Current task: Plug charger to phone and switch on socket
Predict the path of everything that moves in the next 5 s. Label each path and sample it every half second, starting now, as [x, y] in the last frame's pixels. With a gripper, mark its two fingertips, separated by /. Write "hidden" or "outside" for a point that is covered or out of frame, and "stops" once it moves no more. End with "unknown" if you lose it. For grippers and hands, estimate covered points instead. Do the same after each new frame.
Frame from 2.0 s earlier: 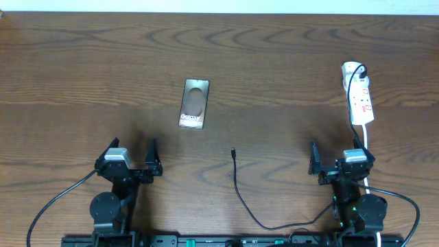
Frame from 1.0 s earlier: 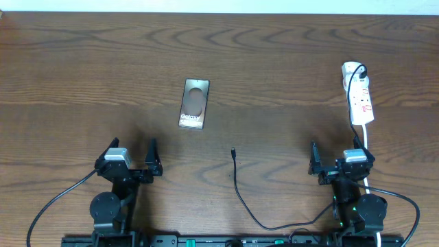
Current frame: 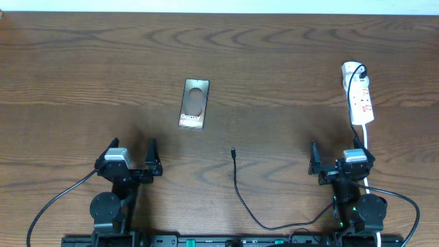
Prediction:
robot's left gripper: [114, 139]/[150, 141] [114, 139]/[150, 141] [114, 139]/[150, 141] [114, 139]/[150, 141] [110, 138]/[147, 139] [90, 121]/[135, 121] [94, 81]/[139, 76] [142, 78]/[154, 76] [160, 87]/[191, 84] [172, 86]/[201, 84] [181, 83]/[210, 83]

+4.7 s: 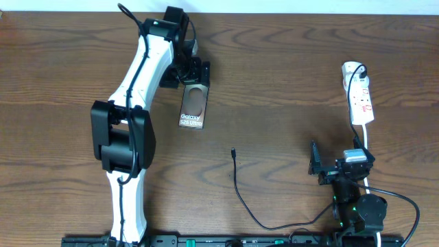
Galaxy smartphone: [194, 104] [194, 104] [194, 104] [194, 104] [194, 104] [192, 104] [191, 104] [190, 104] [189, 103] [192, 101] [207, 102]
robot's left gripper: [178, 84]/[208, 83] [179, 89]/[208, 89] [178, 101]/[206, 101] [177, 101]/[205, 103] [178, 102]/[206, 106] [180, 102]/[203, 105] [179, 104]/[203, 107] [179, 106]/[201, 108] [177, 101]/[201, 101] [184, 102]/[207, 101] [200, 104]/[222, 102]
robot's right gripper: [313, 142]/[351, 138] [313, 142]/[351, 138] [313, 142]/[351, 138] [313, 142]/[351, 138] [313, 142]/[351, 138] [313, 142]/[351, 138] [313, 142]/[351, 138] [313, 142]/[351, 138] [313, 142]/[351, 138] [309, 141]/[348, 134] [304, 134]/[338, 123]

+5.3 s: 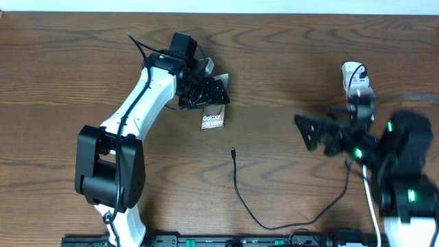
Galaxy smartphone: [215, 102] [218, 103] [221, 103] [221, 101] [221, 98] [222, 86] [222, 71] [223, 61] [224, 56] [224, 54] [228, 62]
robot's left gripper: [207, 104]/[228, 101] [213, 105]/[234, 103] [215, 106]/[236, 104] [214, 104]/[235, 102] [214, 103]/[235, 101] [217, 86]/[238, 82] [233, 69]/[238, 69] [237, 57]/[239, 57] [237, 51]/[238, 51] [238, 51]/[238, 51] [244, 56]/[244, 56]
robot's right gripper: [295, 113]/[323, 107] [257, 110]/[273, 112] [219, 116]/[233, 117] [217, 115]/[225, 116] [223, 113]/[223, 113] [225, 97]/[225, 97] [225, 88]/[225, 88] [225, 81]/[225, 81] [225, 77]/[225, 77] [226, 75]/[226, 75] [231, 66]/[235, 66]

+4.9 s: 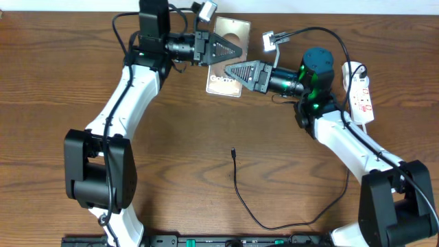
Galaxy smartphone: [228, 57] [226, 82] [202, 107] [203, 111] [203, 115] [204, 118] [204, 118] [204, 119] [202, 113] [199, 106] [198, 102]
black charger cable: [310, 222] [310, 222] [310, 222] [310, 222] [310, 222] [310, 222] [310, 222] [310, 222] [312, 223] [315, 224] [319, 224]
robot's left gripper: [242, 54]/[242, 54] [236, 76]/[237, 76] [206, 104]/[207, 104] [208, 110]/[209, 110] [204, 113]/[210, 113] [205, 115]/[211, 115] [205, 116]/[211, 117] [207, 118]/[208, 118] [200, 98]/[201, 98] [204, 99]/[204, 98] [204, 99]/[205, 98]
robot's right gripper: [228, 68]/[231, 68] [249, 72]/[255, 69] [265, 99]/[285, 108] [274, 128]/[303, 133] [270, 126]/[299, 128] [263, 124]/[292, 126] [261, 124]/[289, 126] [264, 125]/[283, 126] [237, 140]/[253, 137] [230, 175]/[249, 168] [263, 162]/[282, 158]

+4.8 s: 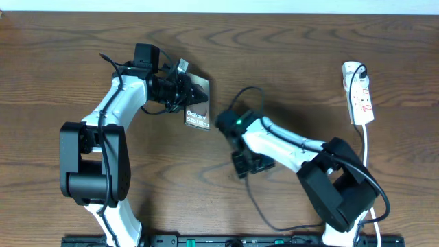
Galaxy smartphone: [198, 102] [198, 102] [198, 102] [198, 102] [197, 102] [201, 94] [203, 98] [224, 111] [230, 110] [230, 107] [230, 105]
black charger cable: [317, 225] [322, 224] [322, 223] [322, 223] [322, 222] [321, 217] [318, 190] [315, 185] [312, 183] stops
robot's left gripper: [204, 99]/[205, 98] [204, 99]/[205, 98] [204, 99]/[205, 98] [204, 99]/[205, 98] [204, 100]/[205, 99] [210, 92]/[211, 92] [211, 97]/[212, 96] [241, 111]/[241, 111] [246, 110]/[246, 109] [244, 108]/[244, 108] [243, 107]/[243, 107]
robot's right gripper: [248, 174]/[266, 168] [260, 156]/[276, 156] [261, 152]/[267, 153] [264, 150]/[267, 150] [265, 147]/[265, 147] [253, 140]/[253, 140] [250, 104]/[250, 104] [246, 99]/[246, 99] [233, 97]/[233, 97] [224, 100]/[225, 99] [224, 98]/[224, 98]

